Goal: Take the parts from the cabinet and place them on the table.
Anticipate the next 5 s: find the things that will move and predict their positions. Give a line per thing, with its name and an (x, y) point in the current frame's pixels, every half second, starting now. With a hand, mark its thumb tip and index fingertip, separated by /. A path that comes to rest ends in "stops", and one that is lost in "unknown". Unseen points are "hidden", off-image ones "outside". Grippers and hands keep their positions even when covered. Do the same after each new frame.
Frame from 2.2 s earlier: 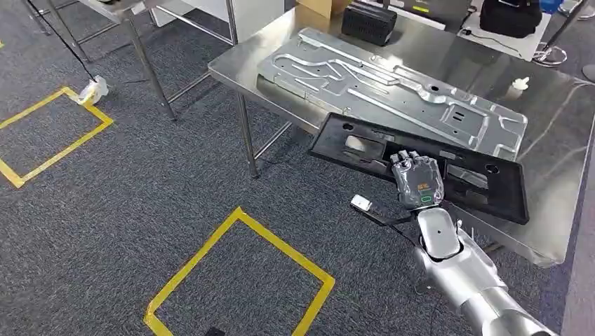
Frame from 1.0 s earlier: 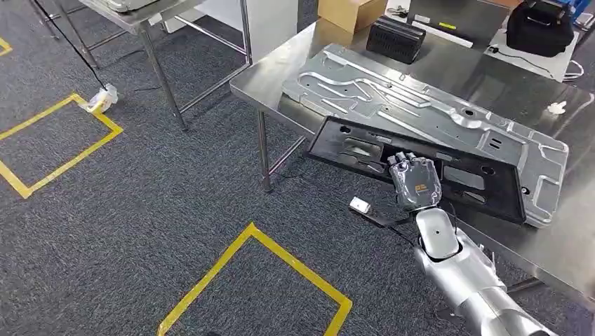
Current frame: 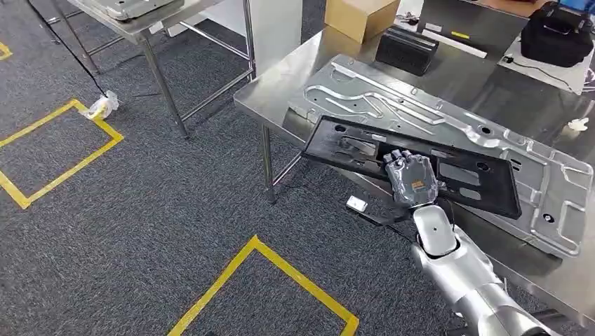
right robot hand: (389, 175)/(387, 157) (392, 175)/(391, 157) (395, 175)/(395, 157) (396, 176)/(396, 158) (395, 178)/(395, 160) (392, 183)/(396, 151) (388, 187)/(397, 143) (386, 188)/(400, 136) (388, 182)/(407, 129) (390, 175)/(415, 123) (391, 173)/(419, 120)

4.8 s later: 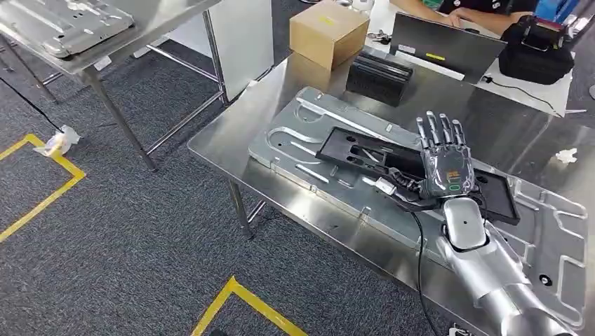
black plastic license plate holder: (416, 172) (411, 156) (406, 141) (401, 125) (392, 116) (369, 106) (334, 100) (320, 97) (312, 97) (303, 96) (298, 96)
right robot hand: (390, 172)/(419, 119) (391, 175)/(418, 122) (391, 179)/(417, 124) (391, 182)/(416, 127) (388, 184)/(412, 129) (387, 183)/(412, 131) (385, 180)/(411, 129) (387, 182)/(413, 131) outside outside outside

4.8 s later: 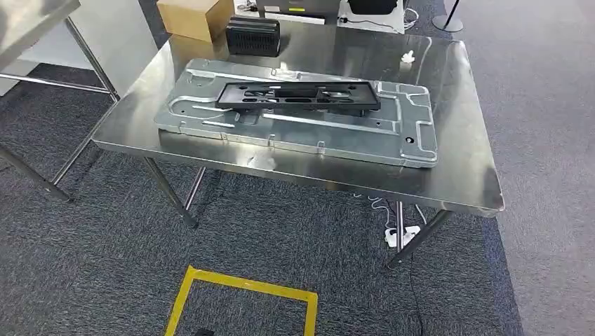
black plastic license plate holder: (298, 96) (298, 96) (301, 96) (324, 99) (374, 108) (433, 128) (491, 148) (536, 170) (580, 195) (591, 208) hidden

